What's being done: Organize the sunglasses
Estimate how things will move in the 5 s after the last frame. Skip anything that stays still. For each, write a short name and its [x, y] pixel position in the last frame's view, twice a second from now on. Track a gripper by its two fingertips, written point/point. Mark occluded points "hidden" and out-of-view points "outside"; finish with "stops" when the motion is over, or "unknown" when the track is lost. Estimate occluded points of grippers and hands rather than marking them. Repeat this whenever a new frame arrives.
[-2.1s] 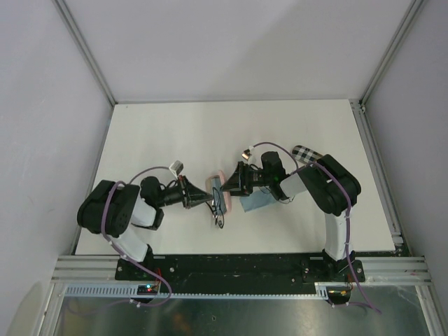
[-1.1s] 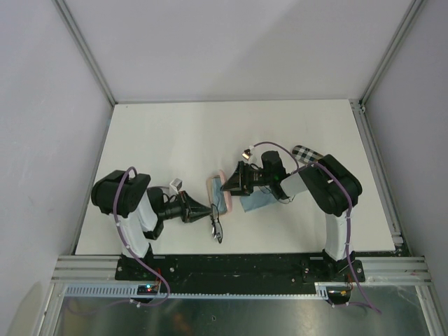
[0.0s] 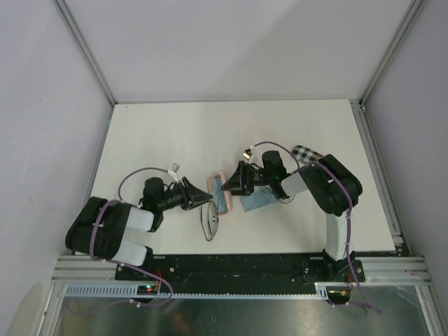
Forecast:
folded black-framed glasses: [210, 220] [211, 222] [212, 226] [213, 226] [214, 226] [217, 224] [214, 212] [209, 220] stops
robot's left gripper: [209, 199]/[212, 196] [202, 205]/[219, 202] [196, 214]/[218, 212] [203, 226]/[225, 221] [206, 224]/[225, 219] [212, 220]/[222, 218] [204, 205]/[213, 202] [196, 208]/[209, 204] [192, 222]/[208, 212] [202, 225]/[216, 207] [188, 225]/[197, 205]

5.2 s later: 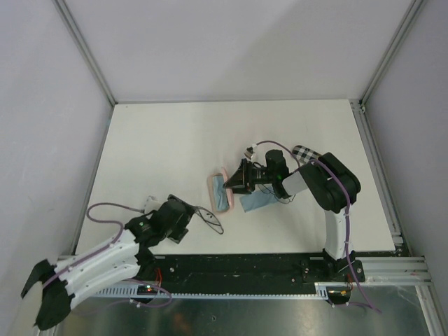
folded black-framed glasses: [209, 220] [209, 220] [210, 219] [213, 217] [208, 213] [213, 199] [221, 185] [223, 185] [225, 188] stops
robot's left gripper: [186, 229]/[197, 209] [193, 227]/[205, 207] [200, 222]/[210, 205] [206, 218]/[211, 208] [201, 211]/[204, 207] [200, 193]/[204, 190] [219, 179]/[222, 178] [219, 178]/[222, 177] [224, 182]/[227, 181] [222, 186]/[228, 184] [215, 181]/[228, 178]

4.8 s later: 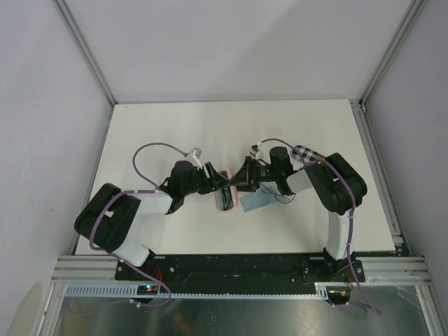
robot's left gripper: [218, 184]/[228, 181] [216, 184]/[224, 182] [221, 191]/[225, 190] [223, 194]/[227, 194] [226, 198]/[226, 198] stops

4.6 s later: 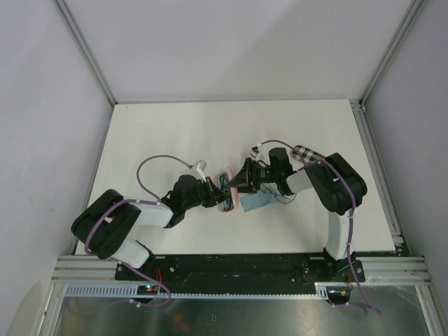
folded black-framed glasses: [225, 192] [225, 192] [225, 192] [224, 192] [224, 192] [225, 190] [227, 189] [227, 189] [229, 189] [233, 190] [236, 189]
pink glasses case: [226, 190] [226, 190] [226, 190] [226, 190] [227, 190] [227, 189] [228, 186] [229, 186] [231, 187] [234, 187] [237, 187]
robot's left gripper: [228, 195]/[228, 195] [228, 195]/[228, 195] [225, 196]/[226, 196] [220, 198]/[224, 197] [216, 202]/[220, 201] [221, 202]/[222, 201] [225, 200]/[226, 200] [217, 198]/[225, 198] [206, 189]/[224, 198] [216, 188]/[230, 205] [223, 187]/[234, 204]
robot's right gripper: [228, 185]/[233, 190] [228, 185]/[234, 190] [229, 185]/[234, 190] [228, 185]/[235, 189] [226, 185]/[234, 189] [226, 185]/[234, 188] [228, 182]/[236, 185] [228, 182]/[236, 185] [229, 182]/[237, 185] [235, 182]/[242, 185] [237, 182]/[243, 185]

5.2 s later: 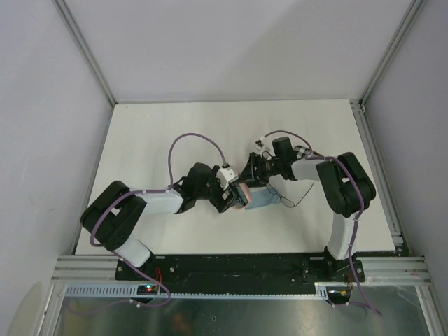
robot's left gripper: [224, 186]/[235, 203] [227, 184]/[237, 201] [228, 182]/[238, 200] [225, 178]/[235, 195] [220, 177]/[222, 179] [228, 186]/[228, 186] [234, 188]/[234, 188] [233, 186]/[233, 186] [219, 183]/[219, 183] [227, 184]/[227, 184] [230, 184]/[230, 184]

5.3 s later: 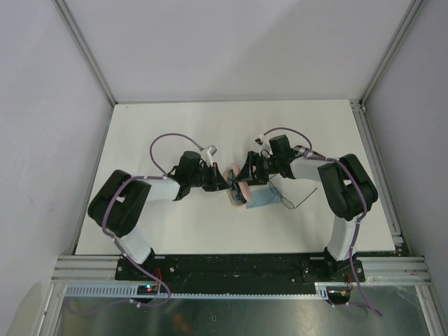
pink glasses case: [237, 185] [238, 184] [232, 186] [230, 187] [230, 188] [230, 188] [229, 188] [227, 188] [226, 187] [228, 186] hidden
robot's left gripper: [229, 186]/[229, 186] [218, 181]/[218, 181] [216, 183]/[216, 183] [212, 182]/[212, 182] [198, 178]/[211, 178] [193, 184]/[208, 178] [196, 185]/[211, 180] [191, 188]/[207, 183] [202, 199]/[219, 196] [225, 207]/[247, 208] [221, 185]/[242, 181]
robot's right gripper: [236, 181]/[244, 184] [234, 184]/[244, 185] [224, 191]/[242, 189] [232, 183]/[235, 182] [225, 186]/[225, 186] [226, 185]/[226, 185] [252, 180]/[252, 180] [236, 195]/[236, 195] [243, 187]/[243, 187] [273, 175]/[276, 175] [281, 177]/[295, 178]

